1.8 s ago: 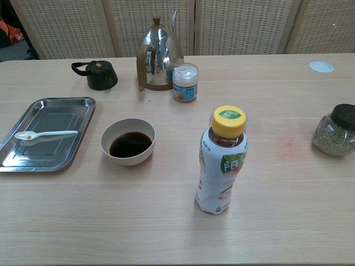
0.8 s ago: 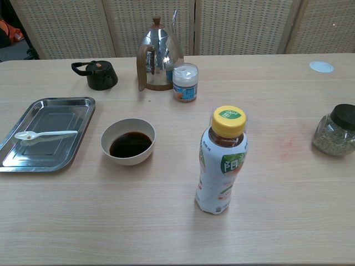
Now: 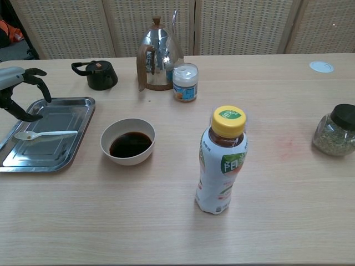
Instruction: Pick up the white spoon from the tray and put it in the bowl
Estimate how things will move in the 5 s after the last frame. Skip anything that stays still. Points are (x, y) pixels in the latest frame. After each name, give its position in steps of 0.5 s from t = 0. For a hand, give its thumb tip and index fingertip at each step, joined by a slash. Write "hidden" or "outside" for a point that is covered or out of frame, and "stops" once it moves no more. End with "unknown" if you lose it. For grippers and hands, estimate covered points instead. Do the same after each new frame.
white plastic spoon: (42, 134) (42, 134) (42, 134) (42, 134) (43, 134) (45, 131) (45, 126) (50, 108) (77, 92) (124, 99) (147, 112)
five-fingered robot hand: (41, 116)/(49, 101) (57, 123)/(62, 113) (67, 128)/(69, 121) (68, 132)/(71, 125) (72, 135)/(74, 128) (71, 135)/(73, 128) (68, 130)/(71, 123) (71, 109)/(73, 102) (86, 79)/(88, 72) (126, 79)/(127, 72) (147, 92)/(147, 85)

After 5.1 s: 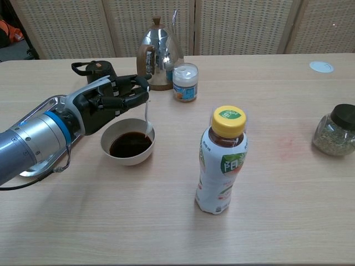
white plastic spoon: (148, 115) (144, 120) (149, 123) (151, 127) (140, 127) (135, 125) (146, 125) (145, 132) (140, 127) (148, 125) (140, 127)
five-fingered robot hand: (148, 95)/(148, 89) (144, 101)/(145, 95) (150, 106)/(151, 100) (156, 111)/(157, 104) (140, 109)/(141, 103) (134, 106)/(135, 100) (147, 107)/(148, 101) (143, 114)/(145, 108) (139, 108)/(141, 102) (148, 109)/(149, 103) (139, 109)/(140, 103)

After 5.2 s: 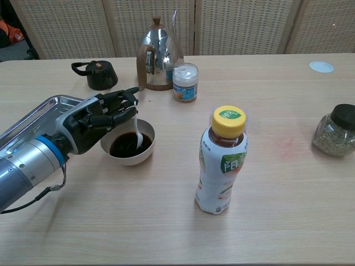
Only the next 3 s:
white plastic spoon: (137, 128) (141, 123) (149, 130) (140, 129) (140, 124) (147, 131) (151, 141)
five-fingered robot hand: (135, 110)/(137, 103) (140, 103)/(141, 97) (150, 113)/(151, 106) (137, 110)/(139, 103) (139, 106)/(140, 100) (142, 111)/(146, 101) (121, 99)/(124, 78)

